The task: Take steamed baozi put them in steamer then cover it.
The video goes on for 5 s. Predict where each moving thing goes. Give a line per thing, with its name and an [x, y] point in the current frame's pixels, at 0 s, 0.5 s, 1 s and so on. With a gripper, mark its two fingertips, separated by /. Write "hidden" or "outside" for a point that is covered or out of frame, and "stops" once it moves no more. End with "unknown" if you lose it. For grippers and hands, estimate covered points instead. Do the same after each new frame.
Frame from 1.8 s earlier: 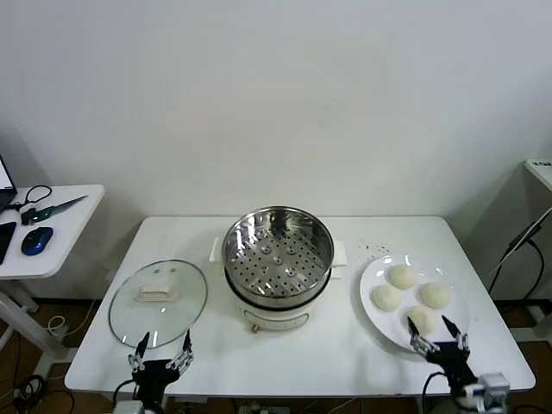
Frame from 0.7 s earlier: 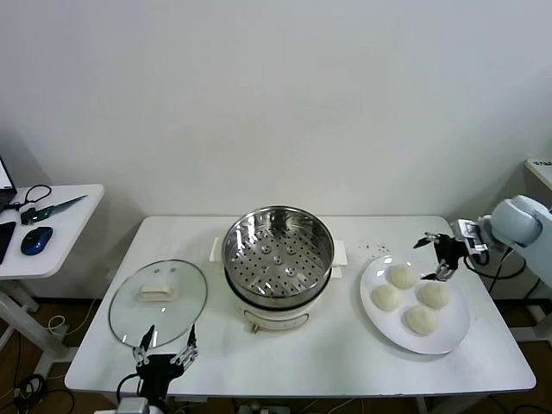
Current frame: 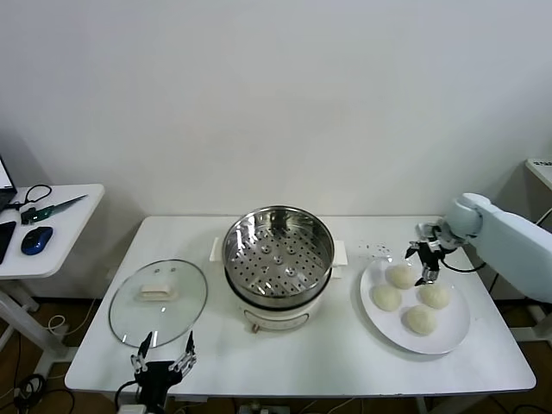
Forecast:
white baozi: [403, 277] [401, 274] [390, 262] [345, 217] [309, 222] [281, 236] stops
robot's right gripper: [406, 262]/[414, 289] [404, 266]/[410, 288] [393, 238]/[402, 259] [324, 201]/[348, 216] [282, 226]/[308, 230] [268, 233]/[291, 236] [263, 227]/[293, 233] [337, 209]/[365, 231] [393, 261]/[407, 293] [394, 277]/[401, 308] [387, 283]/[391, 310]

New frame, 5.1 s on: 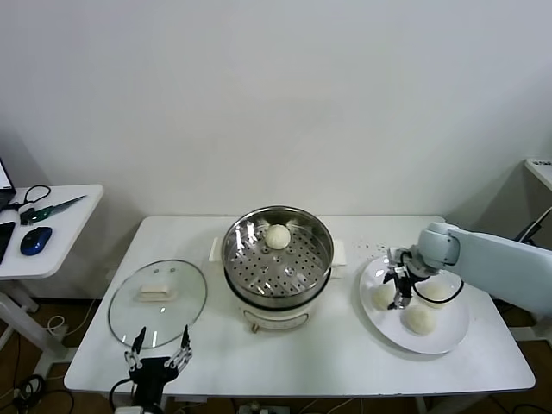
white baozi: [386, 298] [383, 286] [351, 217] [279, 230] [262, 247] [252, 257] stops
white baozi: [421, 320] [421, 320] [421, 320] [421, 320] [421, 320] [421, 320] [421, 320] [421, 320] [421, 320] [411, 308] [385, 277]
robot's right gripper: [386, 285]/[389, 309] [382, 268]/[385, 289] [336, 203]/[340, 227] [274, 225]/[277, 249] [254, 243]/[257, 266] [260, 233]/[265, 263] [354, 225]/[365, 255] [410, 275]/[423, 306] [416, 297]/[427, 329] [420, 304]/[430, 336] [419, 307]/[428, 332]

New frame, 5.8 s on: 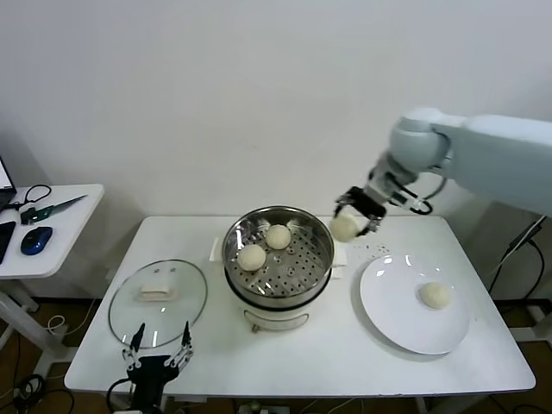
white baozi: [344, 228] [290, 260] [280, 281] stops
white baozi: [435, 295] [435, 295] [435, 295] [435, 295] [435, 295] [435, 295] [435, 295] [435, 295] [430, 283] [425, 267] [383, 262]
robot's right gripper: [324, 223]/[349, 240] [275, 261]/[302, 266] [265, 283]/[293, 285] [278, 252]/[313, 259] [376, 215]/[400, 242] [429, 264]/[443, 295] [439, 280]/[450, 311] [434, 279]/[443, 308] [435, 282]/[444, 306] [420, 252]/[428, 275] [345, 207]/[354, 232]

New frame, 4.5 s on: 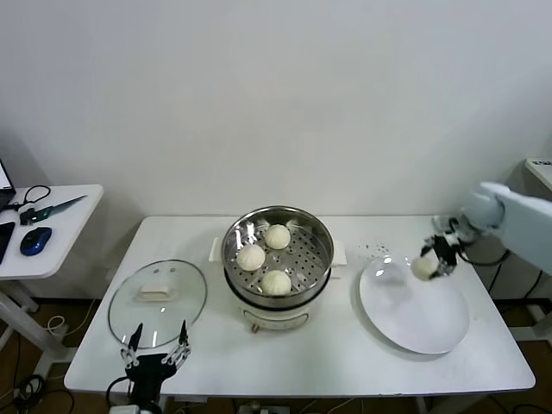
white baozi: [425, 267] [383, 262] [341, 256] [307, 253] stops
robot's left gripper: [142, 323]/[184, 319] [144, 317]/[186, 314] [140, 318]/[182, 315] [139, 318]/[181, 315] [139, 317]/[181, 313] [140, 312]/[182, 308] [146, 295]/[187, 294] [145, 284]/[186, 286] [132, 279]/[175, 286] [135, 282]/[161, 298] [142, 286]/[155, 302]
robot's right gripper: [420, 252]/[428, 275] [345, 207]/[354, 232] [307, 229]/[314, 254] [308, 241]/[314, 264] [303, 237]/[310, 267] [308, 184]/[305, 216] [377, 153]/[354, 177] [423, 193]/[392, 206] [435, 269]/[402, 273] [426, 312]/[393, 314] [427, 326]/[393, 327]

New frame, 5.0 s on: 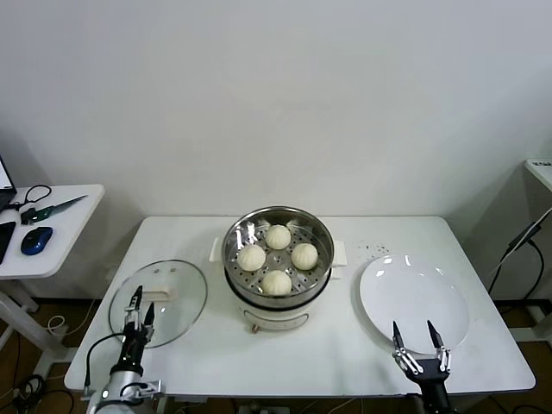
glass lid with white handle: [158, 304] [158, 304] [157, 304] [157, 304] [153, 276] [176, 248] [230, 241] [282, 241] [280, 246] [278, 251] [278, 251]
robot's left gripper: [142, 286]/[155, 302] [143, 274]/[151, 291] [149, 276]/[153, 288] [152, 281]/[153, 283] [140, 257]/[141, 258] [153, 218]/[155, 220] [221, 211]/[222, 213] [270, 211]/[270, 213] [279, 220]/[279, 222] [274, 222]/[274, 224] [275, 225]/[275, 227]
robot's right gripper: [427, 326]/[393, 327] [426, 334]/[392, 335] [424, 335]/[390, 335] [423, 335]/[389, 336] [423, 333]/[388, 334] [418, 335]/[383, 337] [419, 334]/[384, 336] [422, 335]/[387, 337] stops

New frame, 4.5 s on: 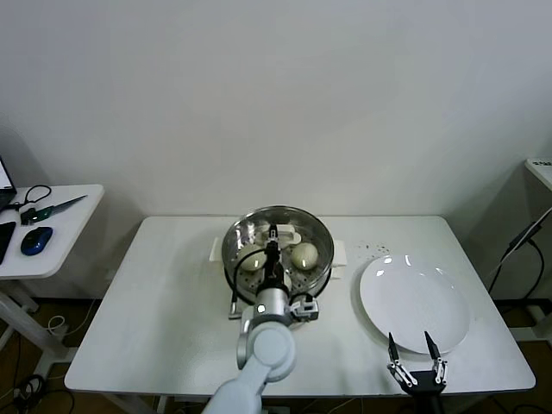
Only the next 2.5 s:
robot's left gripper: [274, 222]/[274, 224] [275, 225]/[275, 227] [275, 221]/[277, 233] [254, 219]/[265, 243] [176, 227]/[213, 243] [147, 283]/[185, 286]
robot's right gripper: [424, 337]/[388, 338] [424, 337]/[388, 338] [421, 336]/[386, 338] [417, 337]/[382, 339] [423, 327]/[387, 328] [423, 325]/[387, 326]

